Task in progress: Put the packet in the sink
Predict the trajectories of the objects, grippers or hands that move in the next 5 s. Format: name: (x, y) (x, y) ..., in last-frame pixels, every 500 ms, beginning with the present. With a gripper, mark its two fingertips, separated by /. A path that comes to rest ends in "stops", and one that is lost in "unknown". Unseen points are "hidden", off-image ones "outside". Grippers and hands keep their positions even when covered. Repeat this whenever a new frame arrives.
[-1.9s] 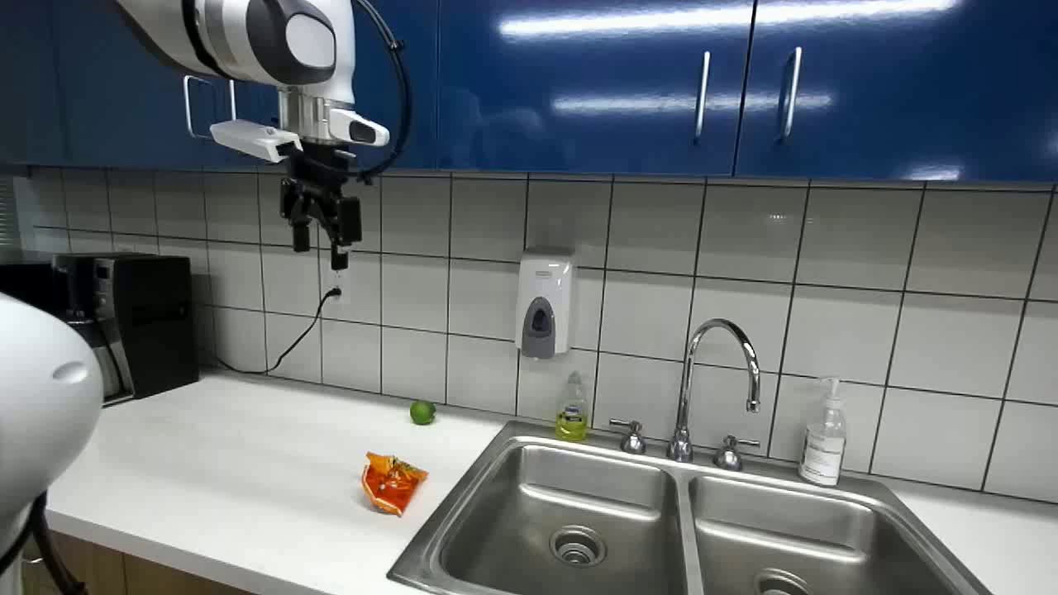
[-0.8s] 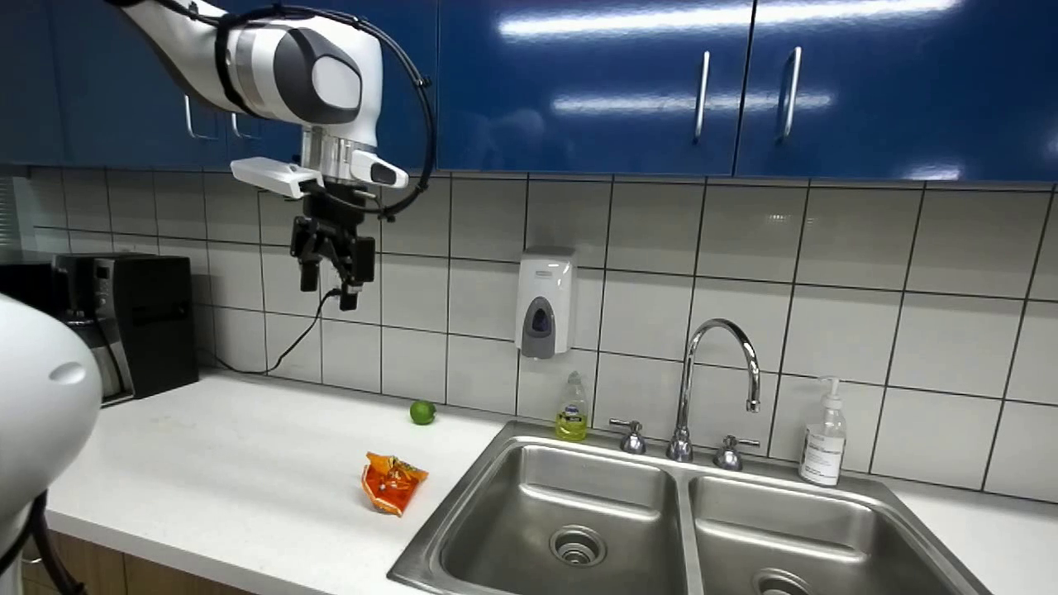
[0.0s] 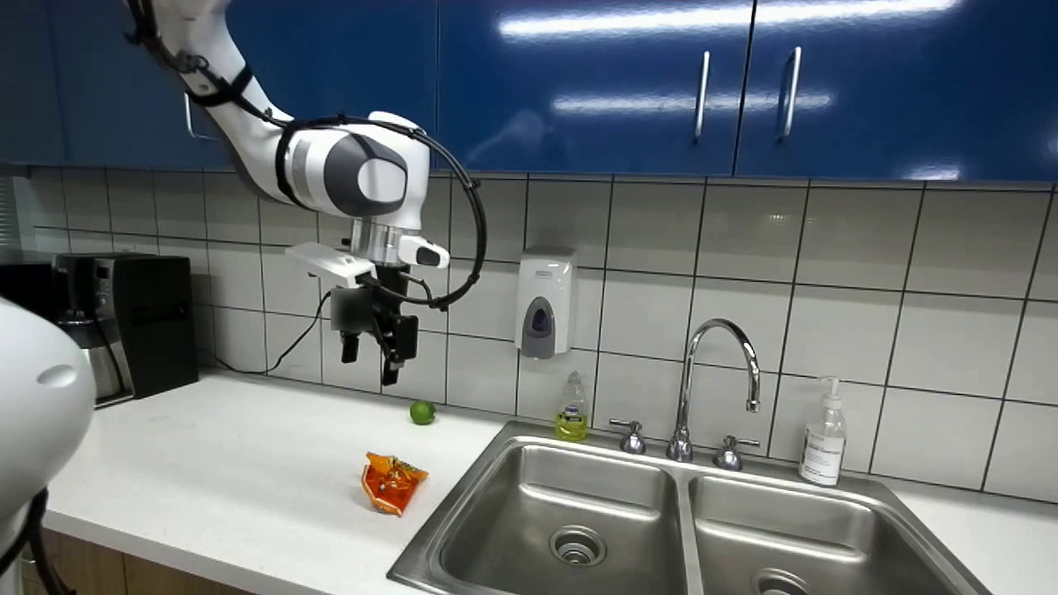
orange snack packet: (392, 483) (392, 483) (392, 483) (392, 483) (392, 483) (392, 483) (392, 484) (393, 480) (395, 473) (397, 467) (405, 452)
gripper: (390, 383)/(350, 363) (415, 430)/(376, 410) (415, 454)/(378, 434) (413, 468)/(377, 449) (414, 478)/(378, 459) (414, 483)/(378, 464) (408, 485)/(383, 472) (397, 482)/(394, 480) (396, 480)/(396, 480) (397, 464)/(397, 464) (401, 443)/(400, 443)

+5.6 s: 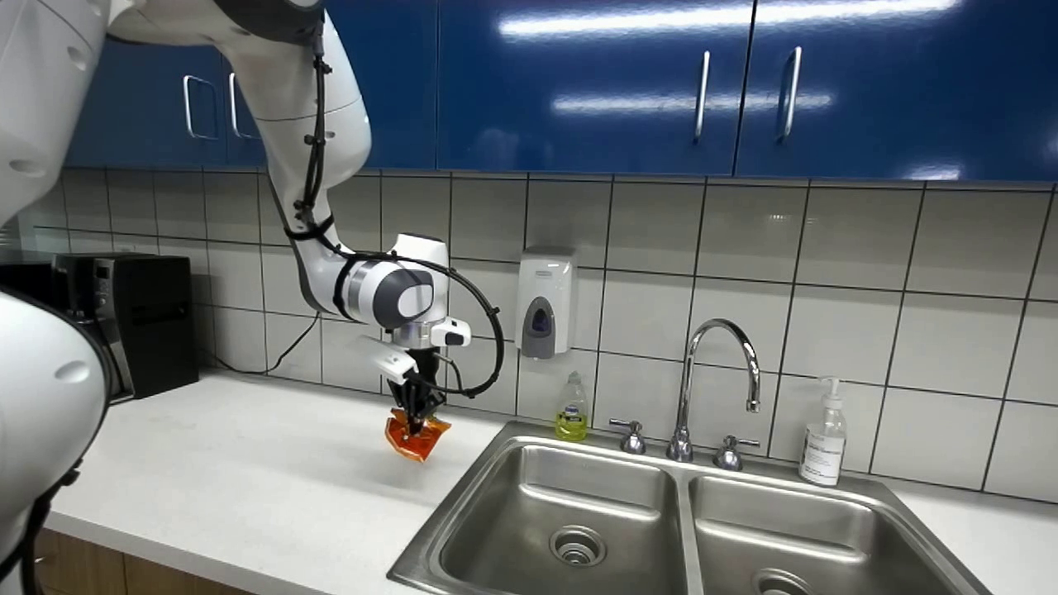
orange snack packet: (415, 435) (456, 433) (504, 440) (527, 449) (536, 483) (553, 512) (567, 528) (571, 533) (569, 537) (560, 559) (557, 587)
gripper: (414, 432)/(414, 432) (456, 429)/(456, 429) (503, 434)/(502, 434) (526, 444)/(526, 444) (533, 476)/(532, 476) (551, 506)/(551, 505) (564, 523)/(564, 523) (568, 529)/(568, 529) (569, 528)/(568, 528) (556, 558)/(556, 557) (553, 589)/(552, 588)

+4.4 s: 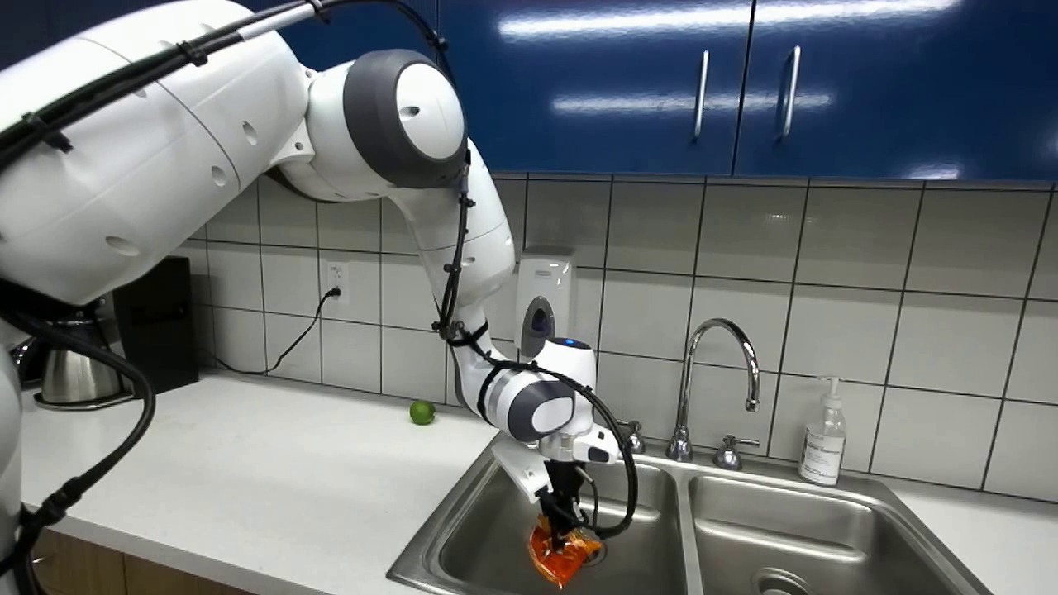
orange snack packet: (560, 552) (557, 586) (557, 582) stops
gripper: (559, 548)/(558, 547) (552, 588)/(552, 588) (563, 587)/(550, 571) (569, 563)/(542, 531) (554, 528)/(526, 498) (525, 506)/(489, 482) (493, 505)/(449, 488) (459, 511)/(409, 502) (436, 504)/(384, 497) (423, 487)/(369, 481) (418, 481)/(363, 474)

